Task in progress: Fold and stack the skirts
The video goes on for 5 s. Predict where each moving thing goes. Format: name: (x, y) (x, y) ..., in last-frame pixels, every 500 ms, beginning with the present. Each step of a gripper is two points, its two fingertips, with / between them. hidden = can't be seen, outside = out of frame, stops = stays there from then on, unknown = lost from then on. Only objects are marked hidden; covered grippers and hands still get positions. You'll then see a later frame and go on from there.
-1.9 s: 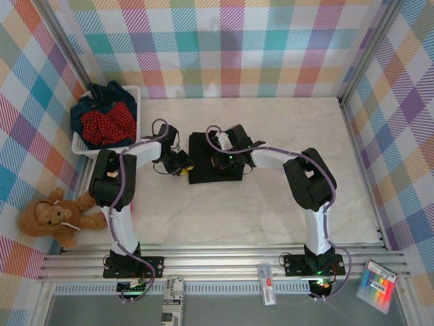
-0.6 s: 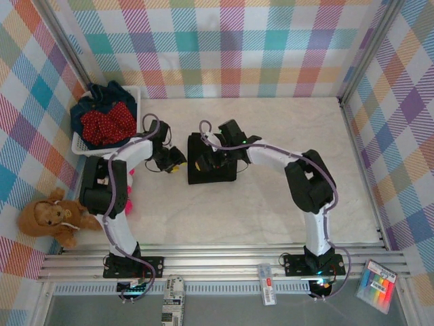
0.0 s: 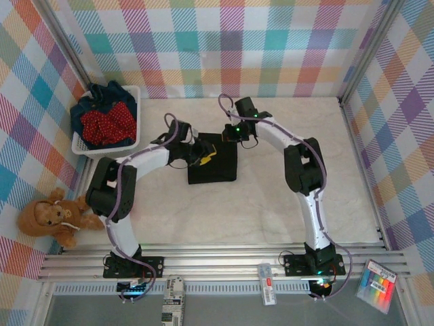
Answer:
black folded skirt: (212, 158) (212, 158) (204, 166) (201, 168) (201, 168) (201, 168) (201, 168) (202, 168) stops
robot's left gripper: (209, 158)/(214, 153) (209, 169)/(214, 163) (195, 165)/(207, 158) (192, 157)/(206, 143) (195, 170)/(207, 152) (187, 184)/(201, 166) (184, 183)/(199, 167) (183, 151)/(197, 135) (186, 158)/(200, 142) (170, 141)/(186, 126) (141, 169)/(154, 150)
robot's right gripper: (224, 139)/(224, 139) (225, 145)/(226, 145) (219, 176)/(221, 178) (219, 149)/(228, 154) (209, 148)/(217, 149) (211, 149)/(211, 149) (219, 149)/(223, 151) (204, 161)/(219, 164) (204, 166)/(219, 170) (206, 157)/(225, 161) (195, 163)/(216, 159)

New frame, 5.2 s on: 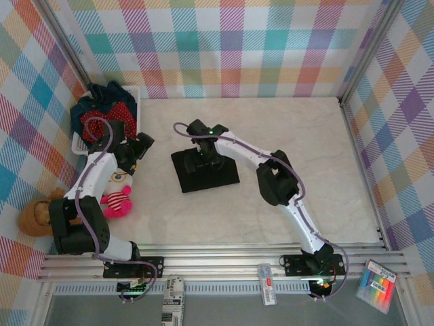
black folded skirt: (205, 168) (248, 159) (292, 150) (310, 143) stops
red polka-dot skirt: (109, 125) (109, 125) (109, 125) (109, 125) (109, 125) (109, 125) (109, 125) (115, 120) (146, 110) (204, 142) (231, 156)
robot's left gripper: (137, 165)/(150, 145) (137, 164)/(150, 144) (137, 165)/(150, 145) (134, 166)/(147, 146) (123, 154)/(140, 136) (104, 136)/(124, 121) (121, 126)/(129, 122) (122, 105)/(122, 105) (158, 88)/(158, 88) (212, 118)/(223, 119) (197, 134)/(218, 135)
robot's right gripper: (193, 168)/(214, 162) (215, 172)/(235, 165) (281, 154)/(301, 151) (302, 147)/(322, 142) (300, 136)/(321, 134) (298, 100)/(315, 112) (308, 113)/(323, 129) (308, 111)/(321, 129) (307, 108)/(319, 124) (299, 109)/(311, 125) (262, 122)/(276, 134)

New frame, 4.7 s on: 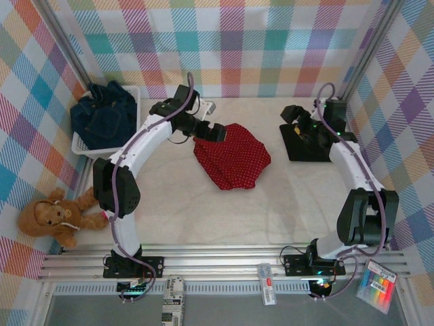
red polka-dot skirt: (231, 156) (231, 156) (231, 156) (231, 156) (252, 134) (252, 131) (239, 143) stops
robot's left gripper: (203, 133)/(223, 137) (192, 139)/(213, 135) (190, 146)/(210, 139) (196, 161)/(211, 152) (194, 164)/(210, 152) (170, 144)/(185, 129) (166, 150)/(181, 135) (192, 154)/(211, 144) (220, 160)/(236, 156) (198, 171)/(215, 164) (219, 176)/(233, 169)
robot's right gripper: (282, 114)/(294, 128) (249, 129)/(265, 138) (253, 135)/(270, 142) (254, 149)/(263, 152) (257, 127)/(257, 127) (249, 88)/(250, 88) (235, 142)/(257, 131) (257, 142)/(272, 150) (250, 158)/(255, 160) (221, 174)/(228, 178) (244, 153)/(263, 165)

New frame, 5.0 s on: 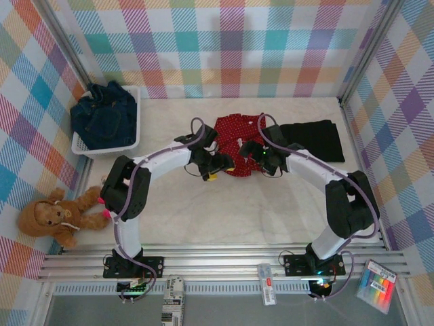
red polka-dot skirt: (239, 144) (238, 147) (237, 150) (235, 153) (227, 160) (223, 162) (223, 160) (219, 162) (215, 163) (215, 163) (214, 158)
robot's left gripper: (218, 177)/(232, 170) (234, 170)/(247, 165) (240, 171)/(245, 169) (216, 183)/(216, 183) (200, 189)/(200, 189) (196, 190)/(196, 190) (187, 171)/(187, 171) (179, 155)/(180, 155) (177, 165)/(178, 165) (175, 165)/(176, 165) (174, 164)/(174, 164)
robot's right gripper: (243, 153)/(262, 165) (256, 155)/(274, 168) (256, 154)/(274, 168) (245, 146)/(263, 153) (243, 158)/(255, 160) (233, 162)/(243, 164) (239, 163)/(239, 163) (236, 149)/(249, 145) (242, 167)/(252, 169) (239, 168)/(244, 169) (233, 173)/(234, 173)

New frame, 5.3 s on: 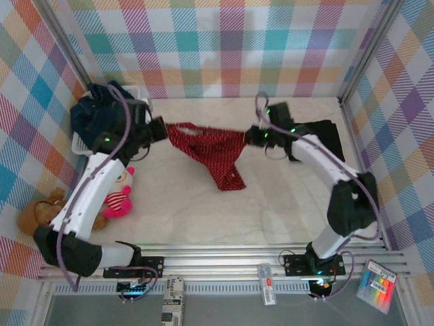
red polka-dot skirt: (212, 149) (200, 150) (201, 168) (201, 168) (201, 168) (201, 168) (201, 168) (201, 167) (201, 166) (212, 134) (210, 126)
robot's left gripper: (161, 127)/(161, 127) (164, 119)/(164, 119) (173, 164)/(173, 164) (174, 164)/(174, 163) (174, 161)/(174, 161) (173, 160)/(174, 160) (173, 160)/(174, 160) (173, 160)/(174, 160) (173, 160)/(174, 160) (158, 110)/(158, 110) (150, 87)/(150, 87)
robot's right gripper: (245, 139)/(246, 139) (249, 131)/(250, 131) (245, 159)/(252, 160) (244, 161)/(255, 166) (244, 163)/(253, 163) (242, 161)/(248, 158) (248, 160)/(258, 161) (244, 161)/(251, 164) (246, 165)/(247, 166) (265, 95)/(265, 95) (273, 87)/(273, 87)

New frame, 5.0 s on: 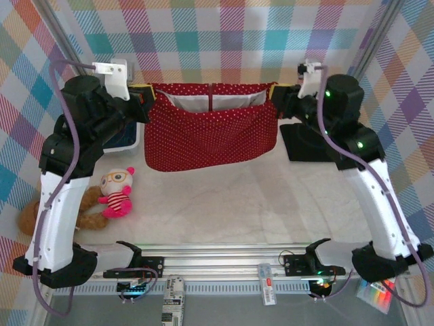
red polka-dot skirt: (210, 126) (219, 155) (217, 170) (211, 175) (203, 174) (195, 173) (197, 173) (203, 173) (208, 169) stops
robot's left gripper: (150, 87)/(150, 87) (157, 95)/(157, 95) (171, 128)/(191, 120) (186, 143)/(203, 132) (187, 135)/(202, 124) (195, 120)/(209, 109) (216, 128)/(231, 120) (182, 136)/(200, 126) (186, 129)/(203, 119) (206, 126)/(221, 117) (189, 152)/(207, 141)
robot's right gripper: (273, 86)/(273, 86) (275, 103)/(275, 103) (247, 130)/(265, 136) (232, 128)/(247, 136) (238, 123)/(252, 134) (234, 138)/(246, 152) (232, 145)/(248, 157) (220, 146)/(236, 155) (234, 146)/(250, 157) (239, 150)/(255, 162) (249, 156)/(259, 161)

